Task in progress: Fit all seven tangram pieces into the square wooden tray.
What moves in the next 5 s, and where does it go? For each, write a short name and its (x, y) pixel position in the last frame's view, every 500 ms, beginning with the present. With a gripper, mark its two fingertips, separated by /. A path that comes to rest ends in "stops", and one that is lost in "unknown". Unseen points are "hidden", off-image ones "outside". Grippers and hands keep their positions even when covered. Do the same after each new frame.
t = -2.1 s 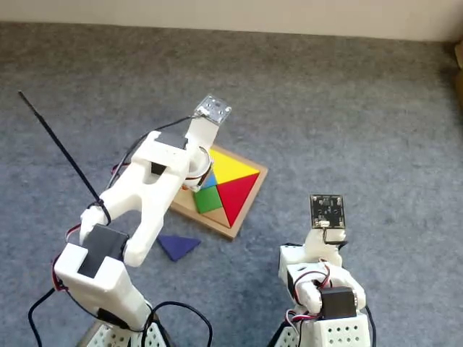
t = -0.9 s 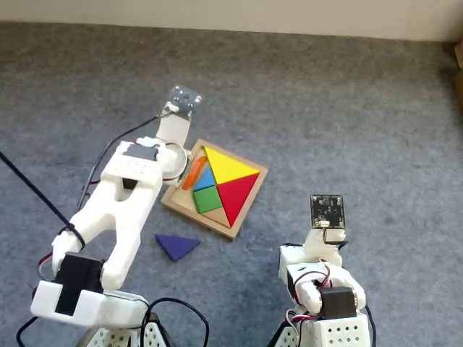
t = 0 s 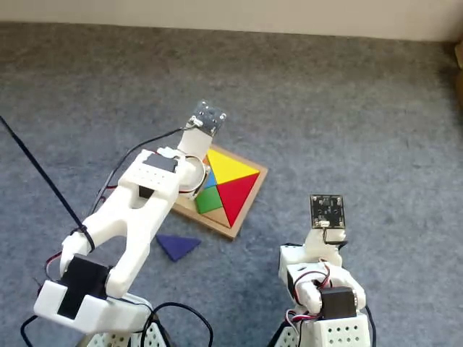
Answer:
purple triangle tangram piece: (176, 246) (176, 246) (176, 246) (176, 246) (172, 239) (163, 228) (147, 218) (147, 218) (147, 219) (144, 220) (142, 224)
left gripper: (187, 177)/(196, 183) (184, 170)/(193, 176) (178, 181)/(187, 187) (172, 196)/(181, 203) (159, 212)/(168, 219) (142, 228)/(151, 233) (103, 197)/(114, 198) (129, 202)/(142, 210) (138, 207)/(163, 220) (136, 205)/(163, 220) (132, 214)/(158, 229)

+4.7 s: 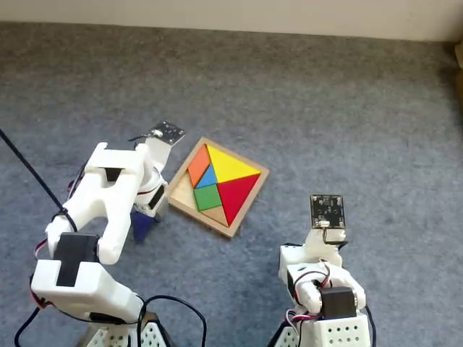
purple triangle tangram piece: (143, 222) (141, 225) (138, 225) (137, 225) (139, 220) (136, 213) (141, 220) (146, 226) (146, 226) (146, 228) (153, 220)
left gripper: (135, 207)/(160, 221) (131, 219)/(157, 234) (130, 218)/(155, 231) (130, 218)/(155, 229) (130, 215)/(154, 225) (128, 207)/(148, 215) (129, 197)/(150, 205) (129, 217)/(154, 228) (128, 227)/(158, 234) (127, 226)/(159, 232) (137, 218)/(165, 223)

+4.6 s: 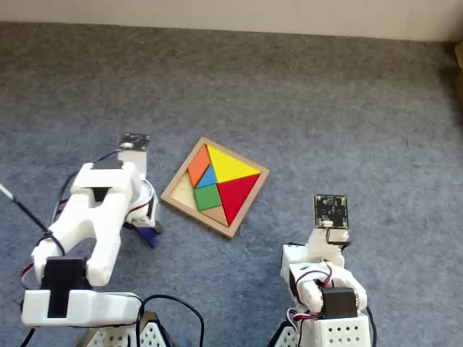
purple triangle tangram piece: (146, 228) (155, 218) (164, 207) (173, 197) (177, 194) (182, 191) stops
left gripper: (127, 226)/(159, 232) (139, 216)/(166, 221) (151, 206)/(174, 210) (163, 196)/(181, 199) (161, 186)/(184, 186) (160, 177)/(187, 174) (162, 177)/(187, 175) (165, 179)/(187, 180) (167, 180)/(188, 183) (170, 189)/(188, 192) (172, 196)/(191, 200)

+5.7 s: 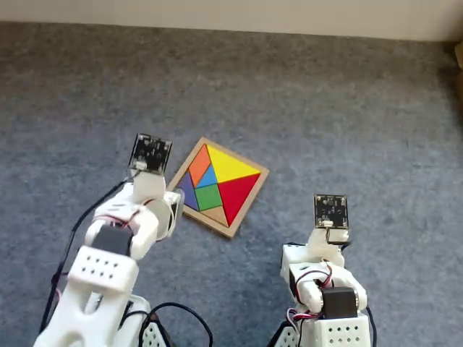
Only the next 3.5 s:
left gripper: (158, 186)/(180, 191) (158, 181)/(179, 185) (157, 177)/(178, 179) (145, 187)/(161, 188) (125, 207)/(132, 207) (99, 210)/(106, 210) (114, 209)/(120, 209) (122, 209)/(129, 210)

